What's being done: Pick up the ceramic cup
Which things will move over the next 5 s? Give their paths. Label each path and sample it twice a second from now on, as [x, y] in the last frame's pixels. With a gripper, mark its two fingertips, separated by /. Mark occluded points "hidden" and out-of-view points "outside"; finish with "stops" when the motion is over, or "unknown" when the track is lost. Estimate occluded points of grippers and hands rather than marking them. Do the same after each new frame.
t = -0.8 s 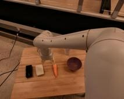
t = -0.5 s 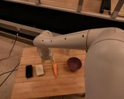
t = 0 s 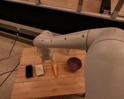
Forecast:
robot's right gripper: [43, 65]/[55, 64] [43, 65]/[55, 64] [43, 65]/[55, 64] [43, 65]/[55, 64] [43, 65]/[55, 64] [47, 63]/[59, 62] [55, 57]/[67, 56] [60, 51]/[71, 51] [65, 47]/[76, 48] [69, 46]/[79, 47] [68, 46]/[78, 47]

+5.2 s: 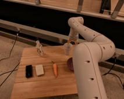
translucent white cup: [68, 49] [68, 49] [68, 49] [68, 49] [68, 50] [68, 50] [67, 50] [66, 49] [65, 48] [63, 49] [63, 49]
robot's right gripper: [68, 46]/[77, 47] [68, 47]/[78, 48] [69, 47]/[78, 49] [69, 50]/[78, 51] [69, 51]/[77, 52] [71, 50]/[73, 50] [72, 50]/[72, 50] [70, 48]/[71, 48] [69, 47]/[69, 47] [67, 48]/[68, 48] [66, 47]/[67, 47]

